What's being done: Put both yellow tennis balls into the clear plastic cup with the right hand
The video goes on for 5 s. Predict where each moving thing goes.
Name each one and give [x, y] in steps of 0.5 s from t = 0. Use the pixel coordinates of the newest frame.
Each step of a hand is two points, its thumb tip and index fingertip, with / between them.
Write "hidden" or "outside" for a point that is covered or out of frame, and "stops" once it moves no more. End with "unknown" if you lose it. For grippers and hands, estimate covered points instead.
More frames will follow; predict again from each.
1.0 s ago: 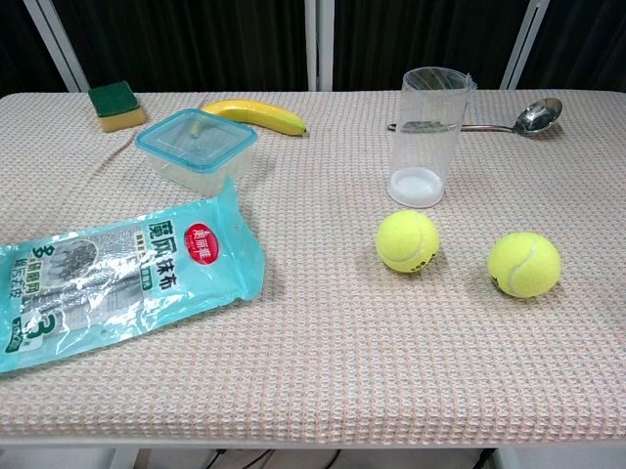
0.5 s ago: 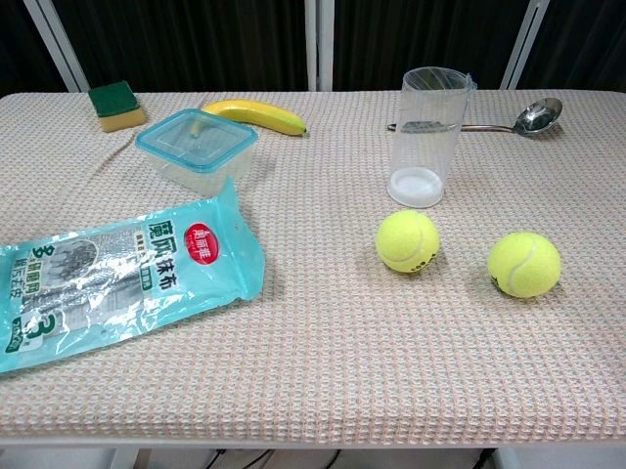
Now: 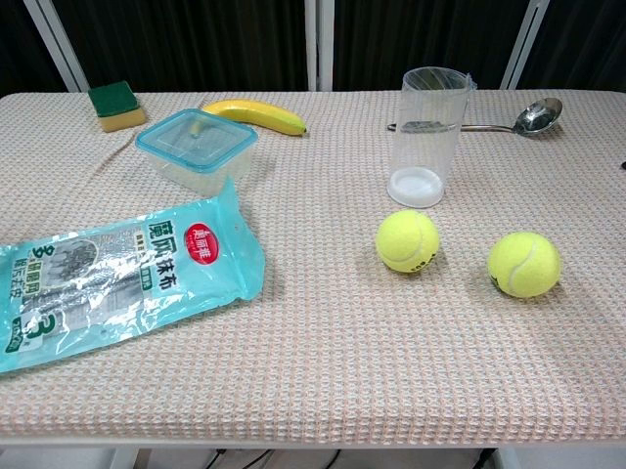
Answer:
yellow tennis ball: [524, 264] [524, 264] [529, 271] [569, 137] [527, 46] [467, 47] [427, 115] [421, 172] stops
right robot hand: outside [574, 307]/[509, 201] [538, 307]/[492, 252] [565, 181]/[527, 116] [523, 90]/[494, 22] [469, 78]/[450, 10] [451, 97]/[447, 3] [441, 119]/[456, 7] [469, 254]/[387, 146] [445, 282]/[379, 192] [423, 264]/[374, 201]

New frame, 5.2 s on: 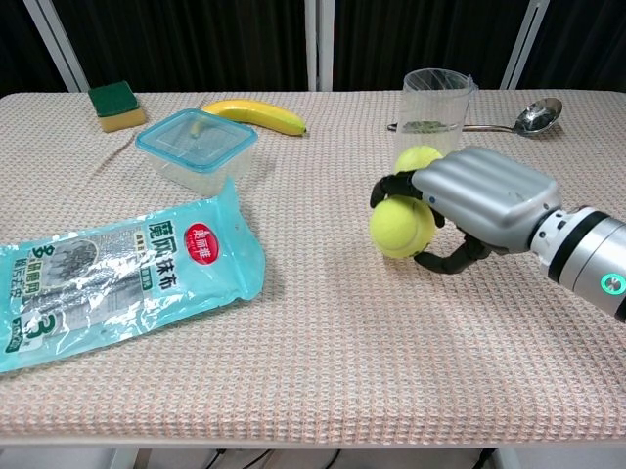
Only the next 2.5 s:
yellow tennis ball: [402, 226] [428, 43] [468, 19] [446, 78] [430, 127] [428, 126]
right robot hand: [415, 257]/[373, 204] [433, 91]/[405, 14] [467, 58]/[446, 5] [472, 84]/[461, 13] [495, 83]/[504, 0] outside

